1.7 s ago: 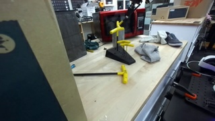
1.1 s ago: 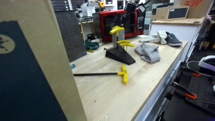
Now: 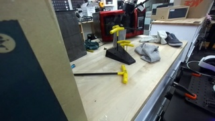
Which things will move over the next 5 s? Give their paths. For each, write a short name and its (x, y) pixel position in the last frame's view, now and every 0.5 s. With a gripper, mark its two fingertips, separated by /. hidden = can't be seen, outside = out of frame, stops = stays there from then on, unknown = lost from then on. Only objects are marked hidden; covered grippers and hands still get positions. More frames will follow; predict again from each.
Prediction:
gripper: (122, 28)/(121, 29) (126, 23)/(126, 25) (129, 23)/(129, 24) (128, 24)/(128, 24) (117, 20)/(116, 22) (113, 21)/(111, 23) (112, 17)/(109, 19) (117, 20)/(114, 22) (117, 25)/(114, 27) stops

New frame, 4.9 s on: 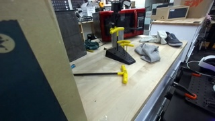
large yellow T-handle hex key: (125, 29) (125, 29) (125, 29) (125, 29) (125, 29) (124, 27) (119, 20) (111, 16) (106, 16) (105, 18) (100, 17)
gripper: (116, 26)/(113, 28) (118, 24)/(115, 25) (118, 25)/(116, 26) (118, 28)/(117, 29) (118, 29)/(117, 30) (118, 29)/(117, 29) (115, 22)/(115, 22) (106, 12)/(106, 12) (101, 15)/(101, 15) (101, 18)/(101, 18) (96, 16)/(95, 16)

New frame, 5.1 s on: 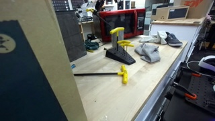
large yellow T-handle hex key: (98, 17) (100, 9) (98, 9) (96, 4) (101, 2) (104, 4) (107, 8) (109, 12) (110, 15) (110, 16) (110, 18)
gripper: (94, 14)/(94, 14) (96, 6)/(95, 6) (94, 7)/(94, 7) outside outside (102, 2)/(101, 1) (104, 6)/(104, 6) (107, 12)/(107, 11) (107, 14)/(107, 14) (106, 12)/(106, 11) (106, 14)/(106, 14)

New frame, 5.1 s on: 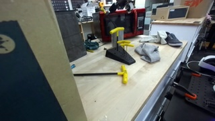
large yellow T-handle hex key: (110, 18) (110, 22) (112, 27) (115, 33) (116, 34) stops
gripper: (106, 16)/(106, 15) (107, 20)/(107, 20) (110, 19)/(110, 19) (115, 19)/(114, 17) (115, 13)/(114, 9) (115, 4)/outside (116, 2)/outside (116, 2)/outside (115, 4)/outside (108, 6)/outside (106, 7)/(109, 0)

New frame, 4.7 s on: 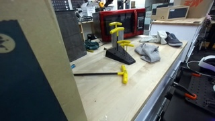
large yellow T-handle hex key: (116, 34) (116, 34) (116, 34) (116, 34) (116, 34) (116, 34) (116, 34) (116, 34) (116, 34) (117, 32) (116, 24)
gripper: (105, 6)/outside (106, 8)/(109, 1) (107, 12)/(111, 7) (110, 15)/(115, 12) (111, 17)/(117, 14) (112, 19)/(118, 17) (112, 22)/(118, 20) (113, 24)/(120, 23) (115, 27)/(118, 26) (116, 26)/(118, 26) (113, 20)/(115, 20)

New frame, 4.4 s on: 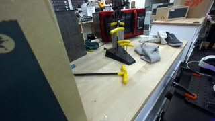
large yellow T-handle hex key: (117, 34) (116, 25) (115, 17) (112, 11) (109, 15) (109, 20) (106, 25) (104, 27) (109, 25) (116, 24) (118, 28)
gripper: (116, 26)/(118, 26) (114, 22)/(116, 22) (114, 8)/(116, 8) (111, 2)/(113, 1) (108, 6)/(110, 5) (108, 13)/(109, 12) (104, 15)/(106, 15) (103, 21)/(104, 21) (107, 15)/(109, 14) (115, 16)/(117, 15) (117, 20)/(119, 20)

